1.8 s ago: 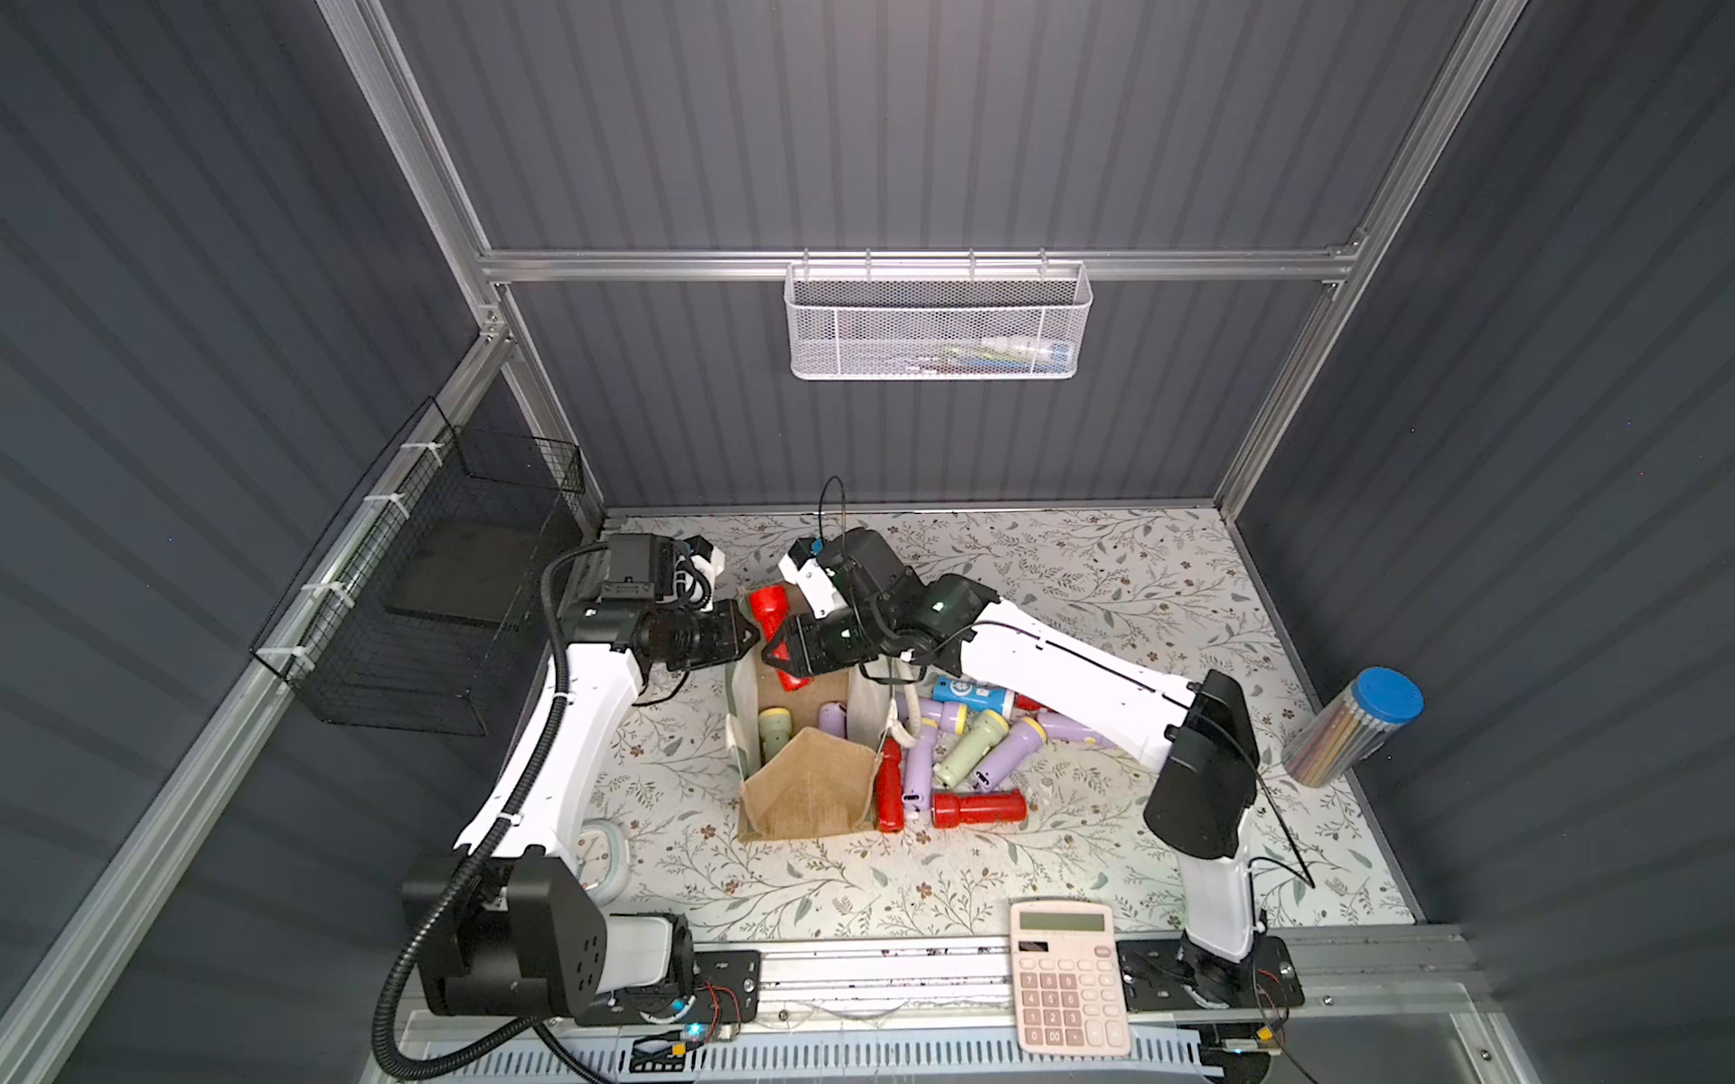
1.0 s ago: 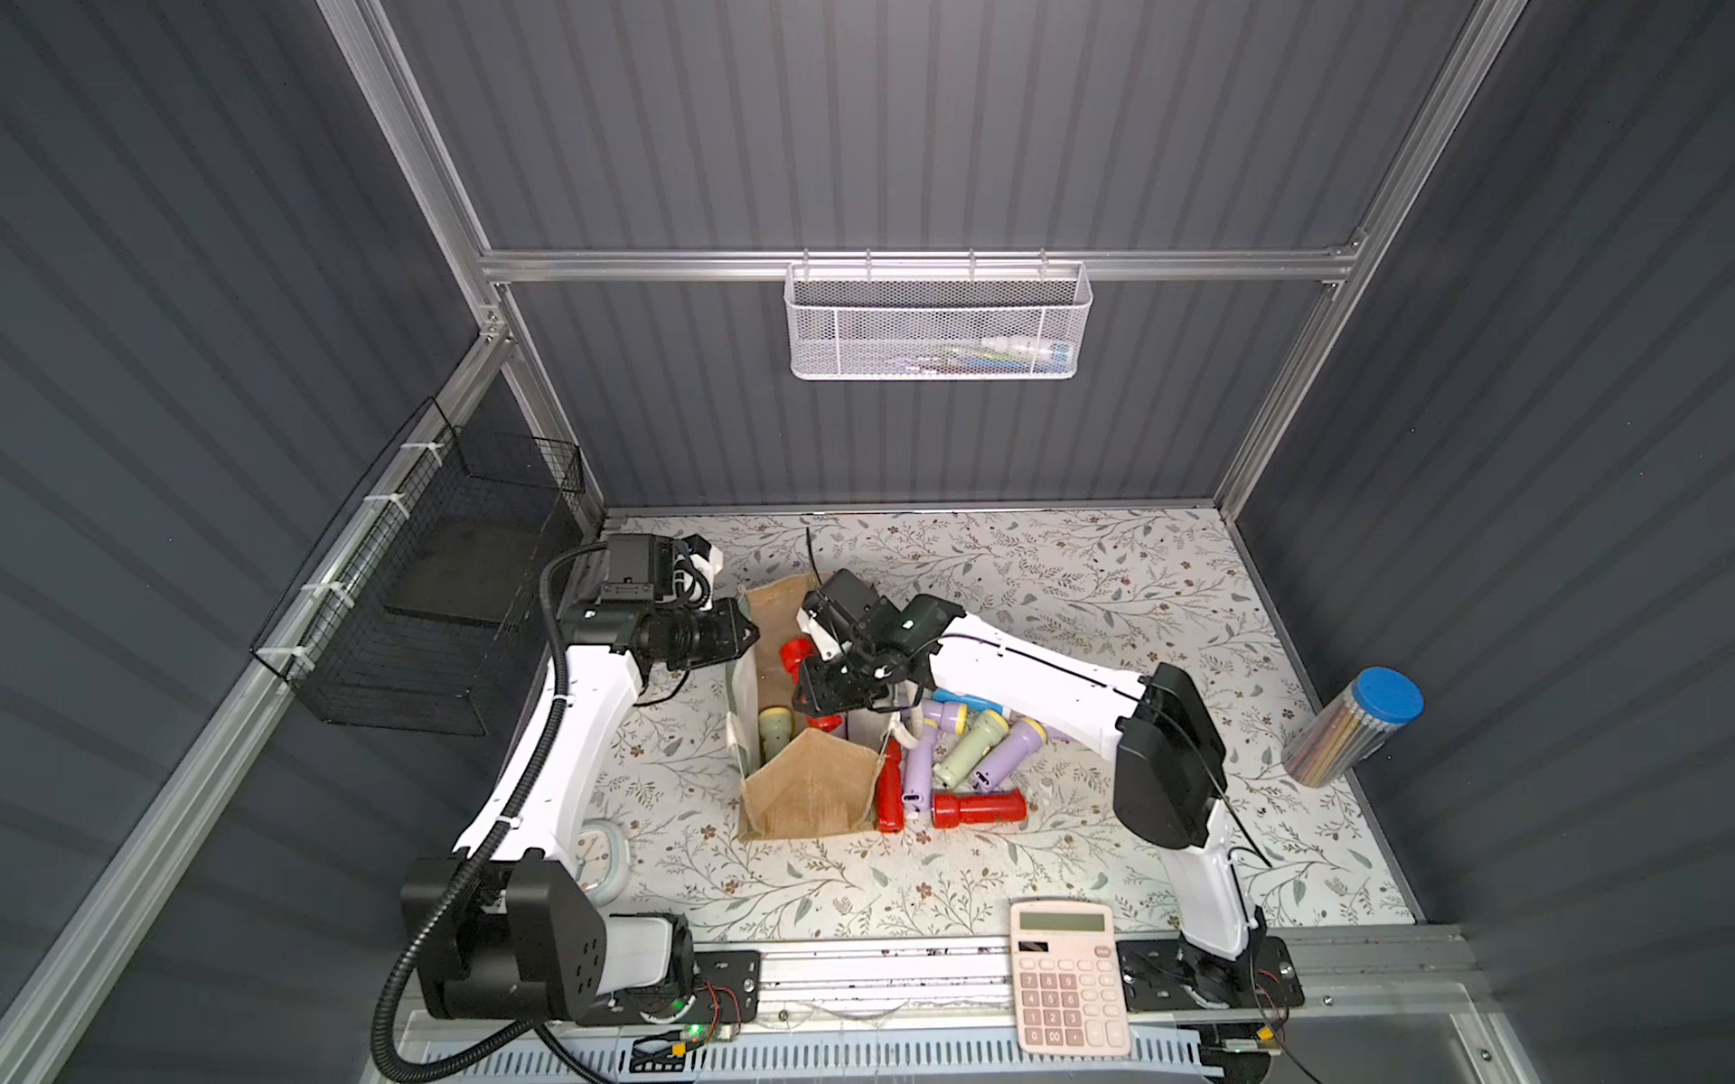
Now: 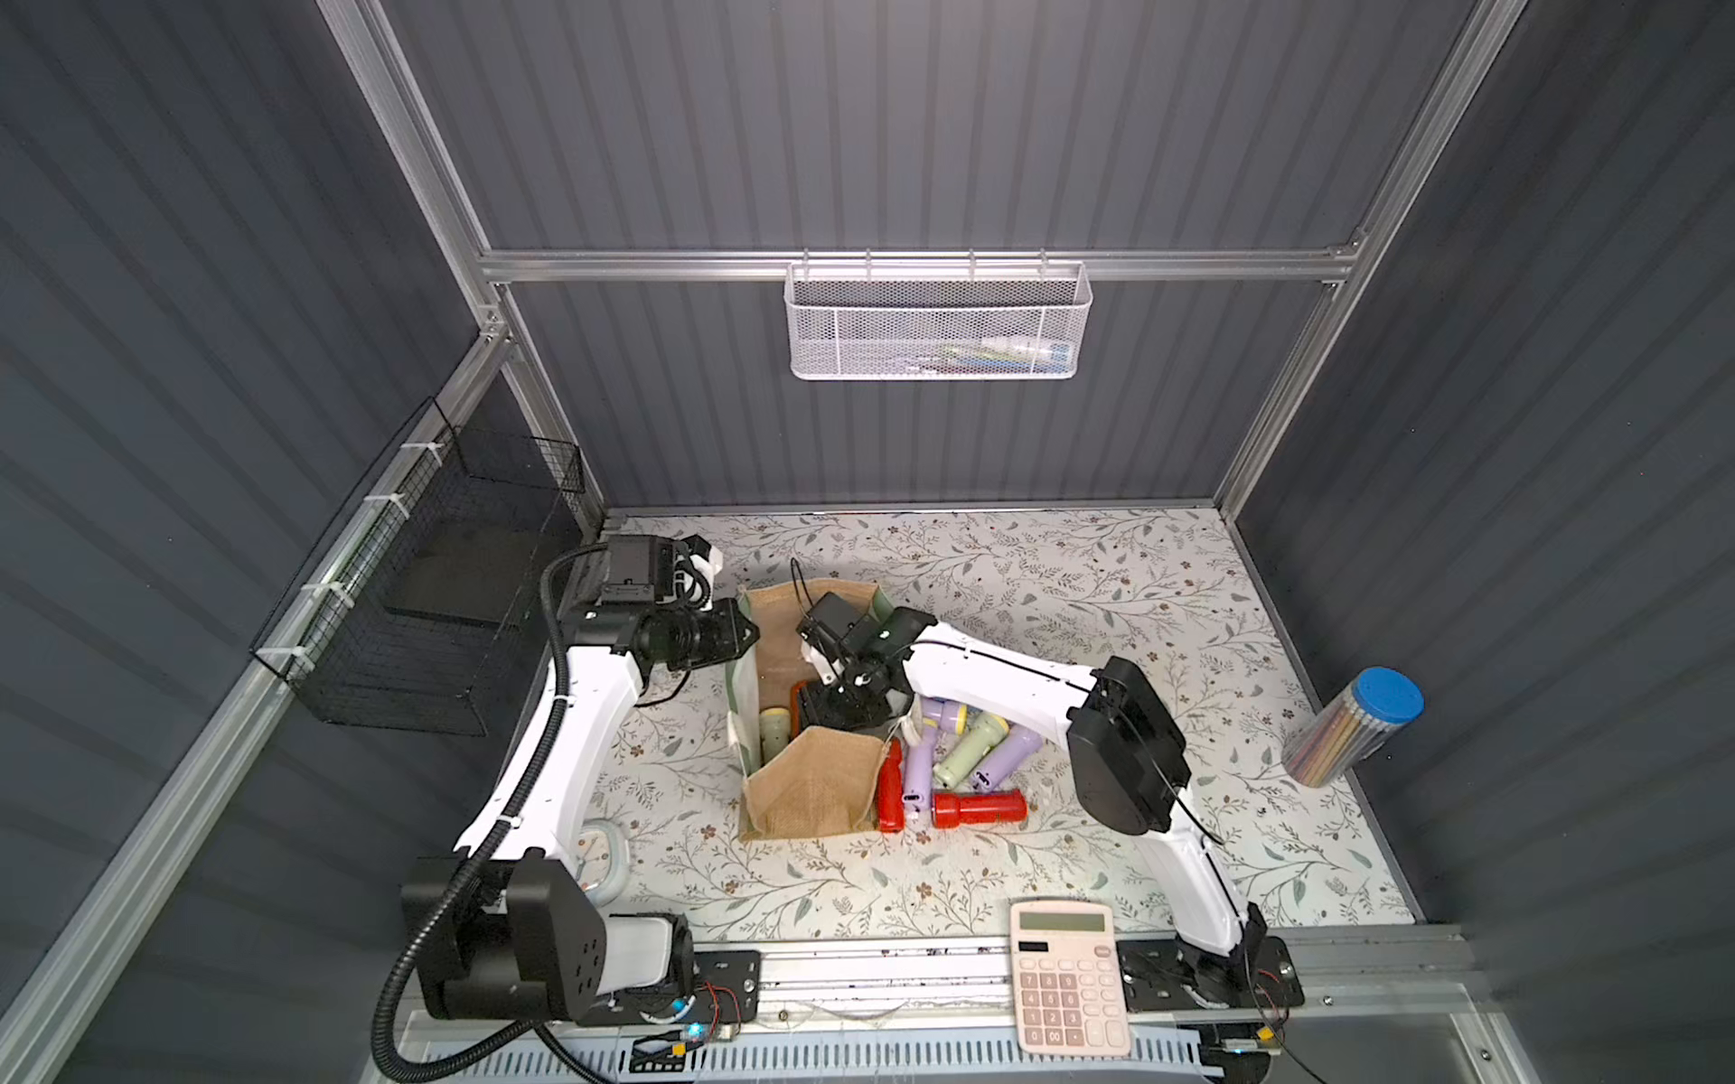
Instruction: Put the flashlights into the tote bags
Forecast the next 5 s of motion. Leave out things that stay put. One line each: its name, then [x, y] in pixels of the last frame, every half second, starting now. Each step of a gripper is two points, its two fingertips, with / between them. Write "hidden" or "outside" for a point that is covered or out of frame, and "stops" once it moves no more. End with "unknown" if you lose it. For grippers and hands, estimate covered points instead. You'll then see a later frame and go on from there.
purple flashlight: [1009, 753] [1009, 753] [1009, 753] [1009, 753] [1009, 753] [1009, 753] [1009, 753] [1013, 758] [1020, 762] [1025, 732] [1031, 682]
robot's right gripper: [799, 731]/[836, 721] [799, 675]/[835, 659] [894, 665]/[932, 646] [1006, 701]/[1048, 709] [988, 749]/[1025, 761] [980, 771]/[1016, 781] [975, 761]/[1010, 773] [977, 767]/[1011, 779] [987, 763]/[1018, 771] [1001, 766]/[1025, 772] [1016, 724]/[1041, 730]

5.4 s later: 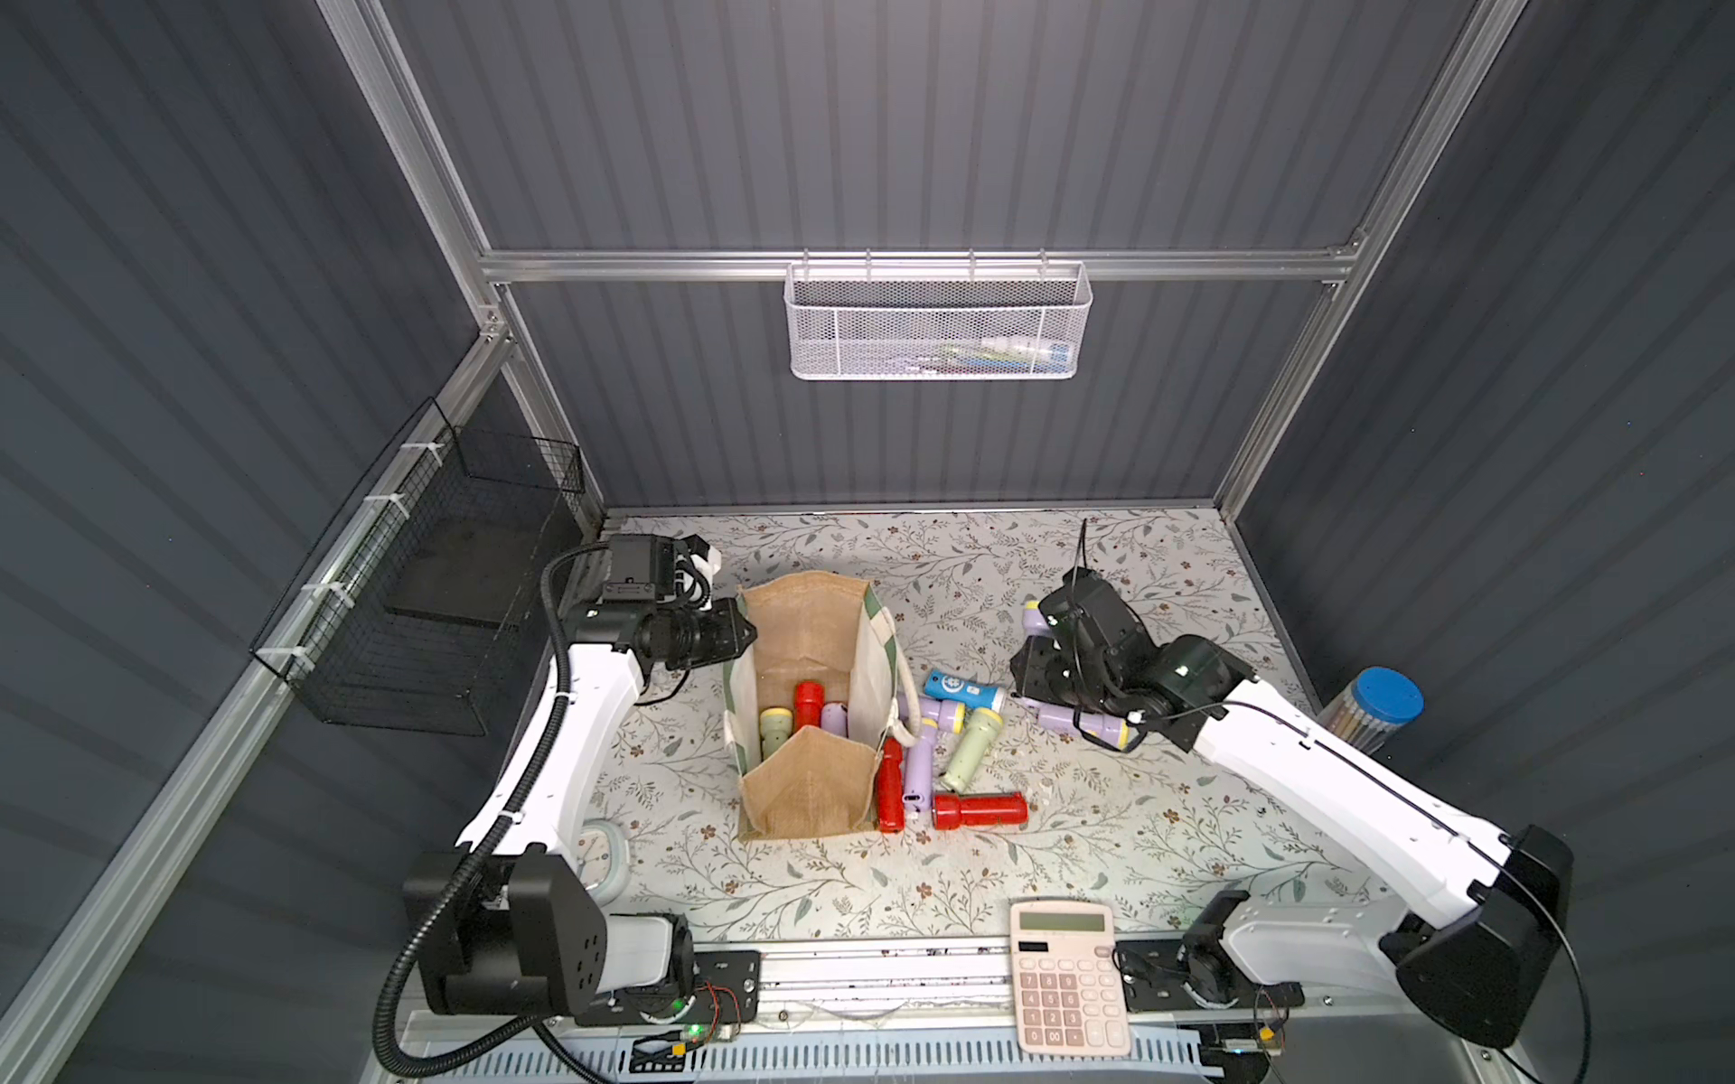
purple flashlight: [1036, 642] [946, 589] [836, 596] [798, 633] [799, 673] [799, 704] stops
robot's right gripper: [1017, 665]/[1043, 670] [938, 599]/[961, 599] [811, 610]/[834, 605] [771, 669]/[793, 662] [781, 704]/[804, 698] [795, 732]/[819, 725] [790, 738]/[825, 727] [778, 711]/[821, 696] [789, 670]/[833, 649] [848, 641]/[896, 618] [954, 658]/[1005, 655]

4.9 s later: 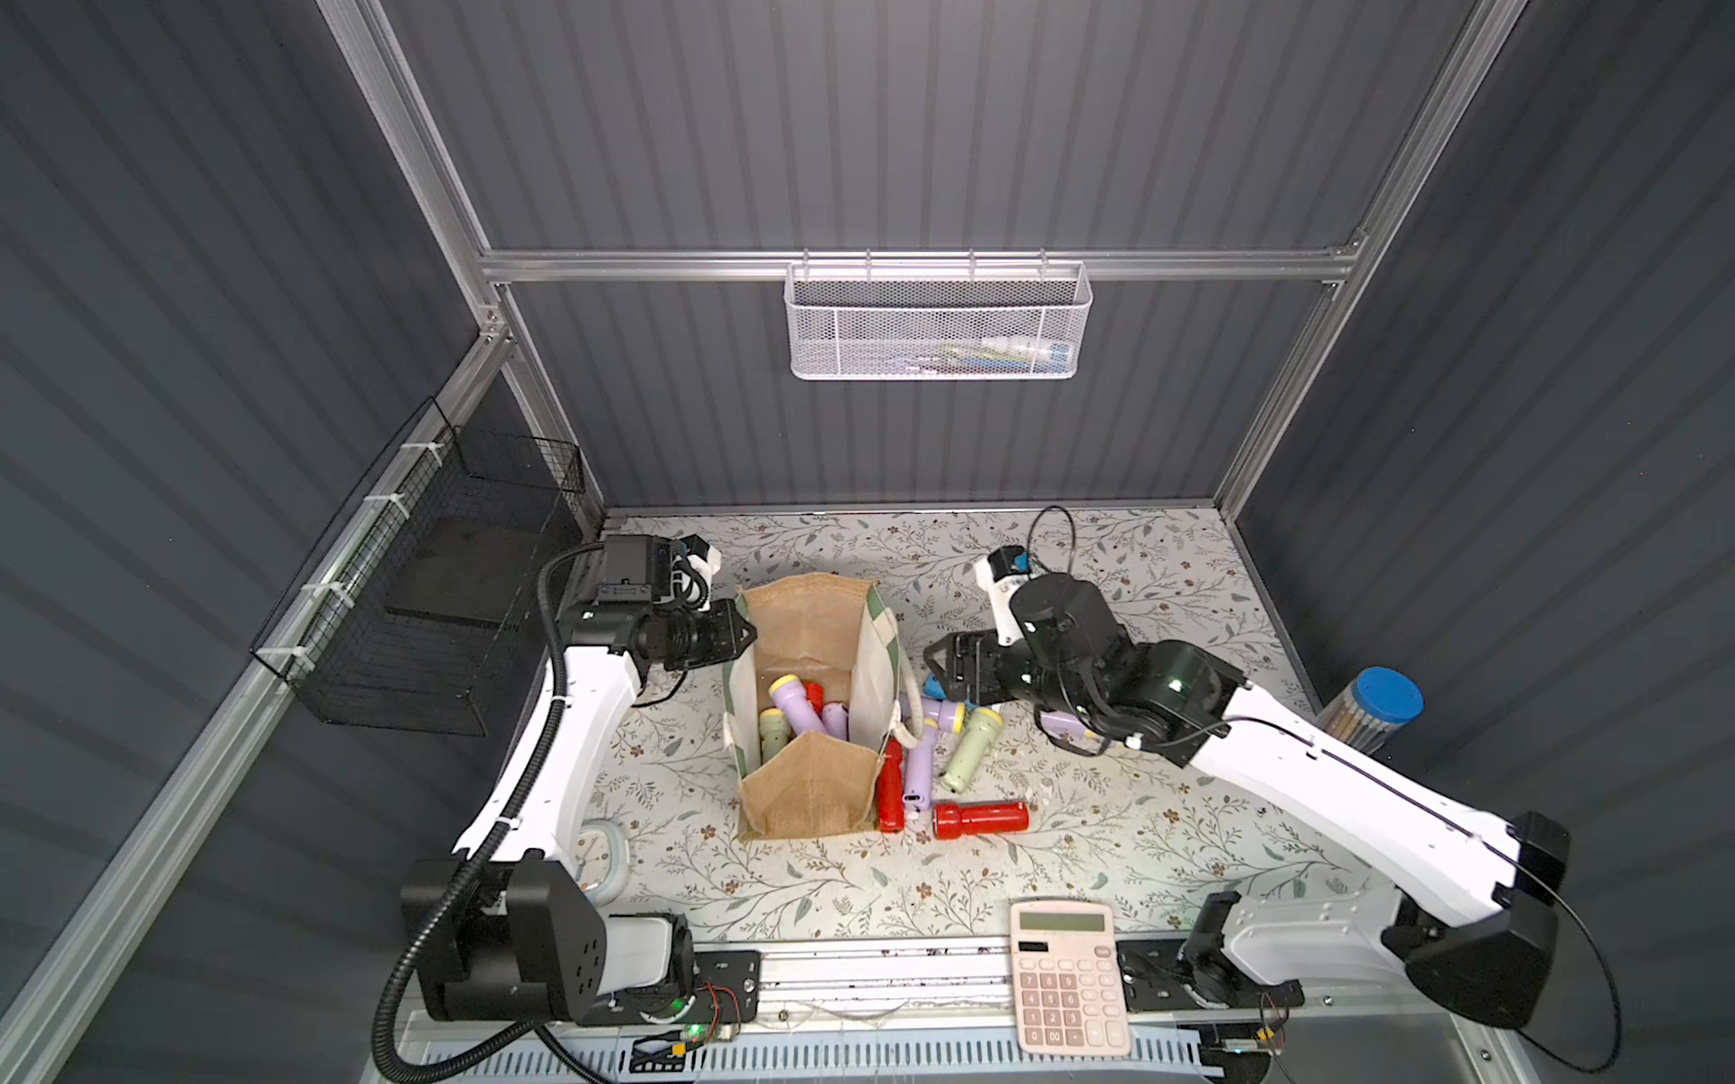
red flashlight: [981, 818] [981, 818] [981, 818] [981, 818] [981, 818] [981, 818] [979, 811] [986, 807] [1016, 788] [1005, 692] [953, 579]
robot's right gripper: [932, 655]/[983, 648] [1032, 705]/[1074, 732] [1017, 741]/[1051, 790] [976, 770]/[1004, 819] [985, 789]/[1013, 840] [989, 799]/[1013, 845] [974, 789]/[991, 826] [983, 790]/[993, 815] [1016, 766]/[1030, 789] [1006, 664]/[1027, 680] [955, 551]/[978, 559]

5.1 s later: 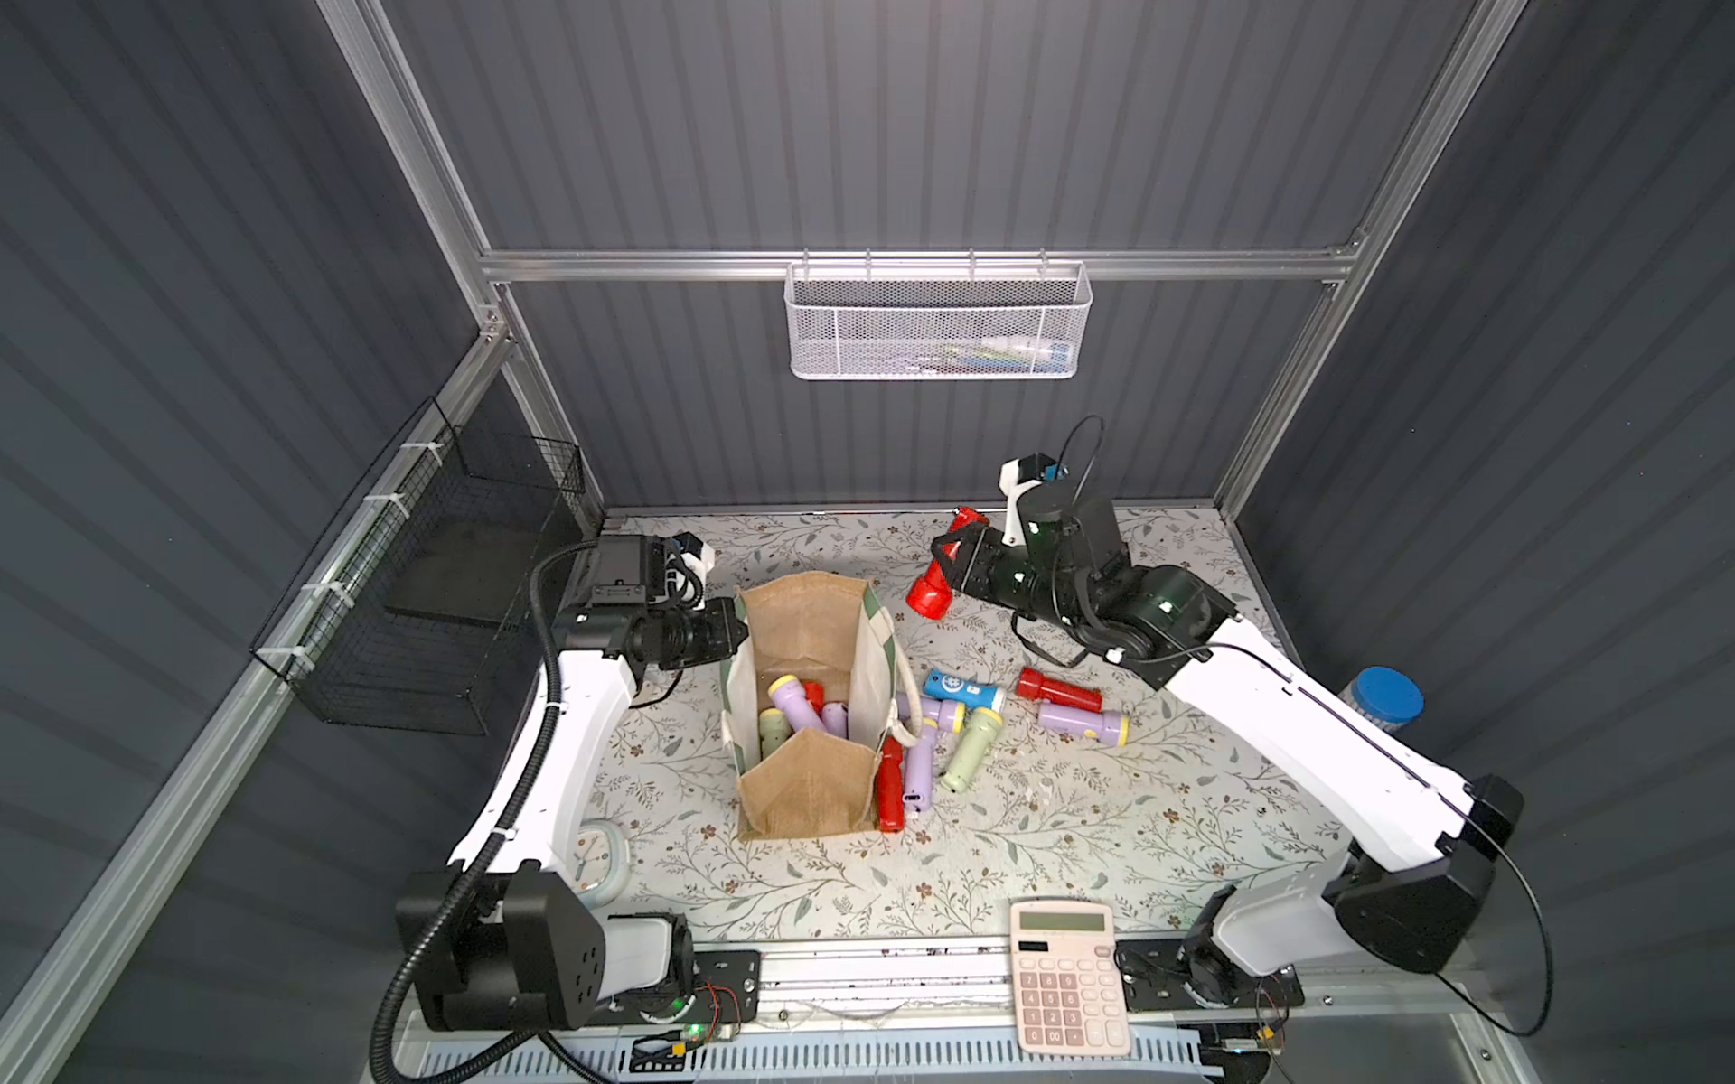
red flashlight: [946, 564] [852, 586] [787, 646] [768, 705] [772, 720] [777, 728] stops
robot's right gripper: [943, 548]/[966, 555] [834, 567]/[856, 569] [768, 639]/[789, 635] [749, 709]/[770, 704] [750, 721]/[771, 716] [758, 723]/[786, 721] [749, 711]/[779, 707] [752, 660]/[780, 650] [893, 624]/[925, 620] [969, 672]/[1002, 680] [956, 749]/[990, 762]

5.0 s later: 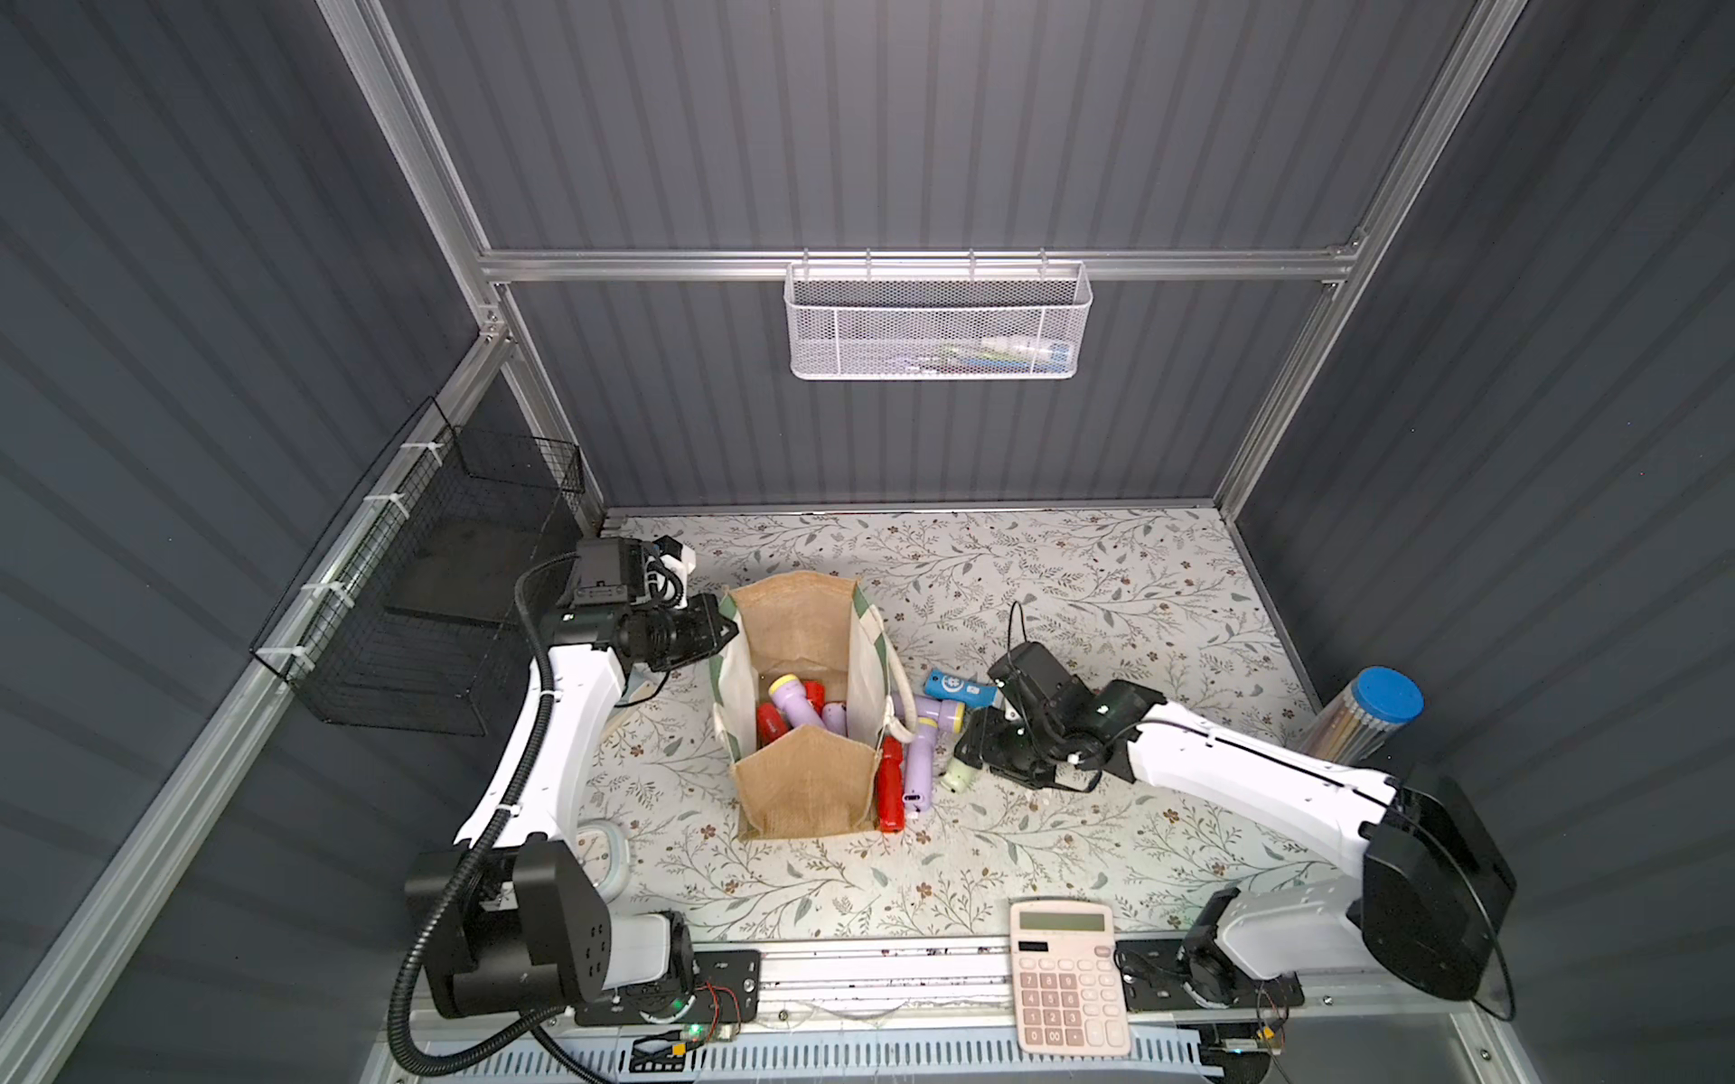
pale green flashlight: [971, 751] [971, 751] [972, 751] [976, 752] [981, 753] [1000, 756] hidden [919, 556] [817, 590] [779, 653] [777, 688]
robot's right gripper: [956, 749]/[990, 762] [942, 767]/[979, 777] [941, 770]/[979, 781] [945, 776]/[983, 788] [957, 773]/[989, 783] [978, 774]/[1001, 781] [991, 661]/[1017, 667] [924, 590]/[949, 594] [797, 616]/[820, 613] [763, 692]/[784, 687] [767, 727]/[788, 722]

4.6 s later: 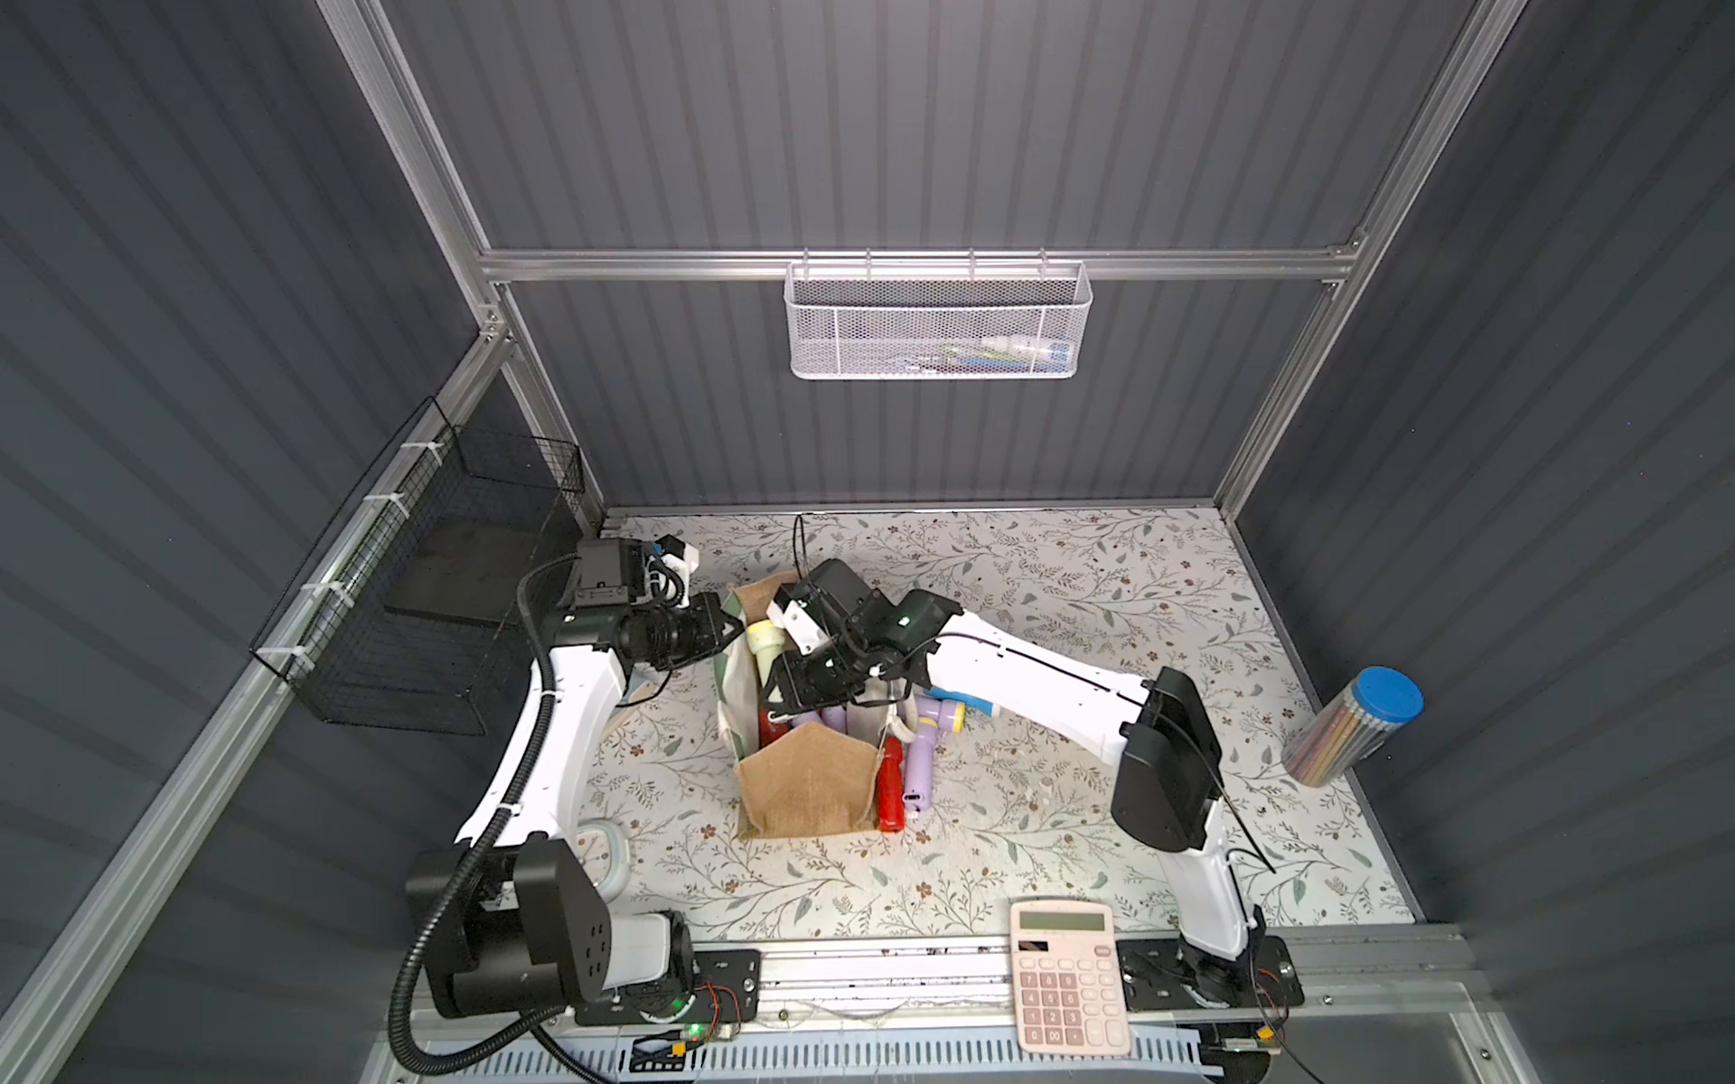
pale green flashlight: [775, 667] [778, 694] [781, 708] [779, 711] [774, 722] stops
robot's right gripper: [763, 704]/[784, 698] [769, 733]/[791, 728] [772, 749]/[793, 745] [761, 752]/[793, 745] [741, 725]/[779, 715] [788, 668]/[823, 657] [926, 625]/[964, 631] [1017, 687]/[1049, 720] [1043, 694]/[1065, 734] stops

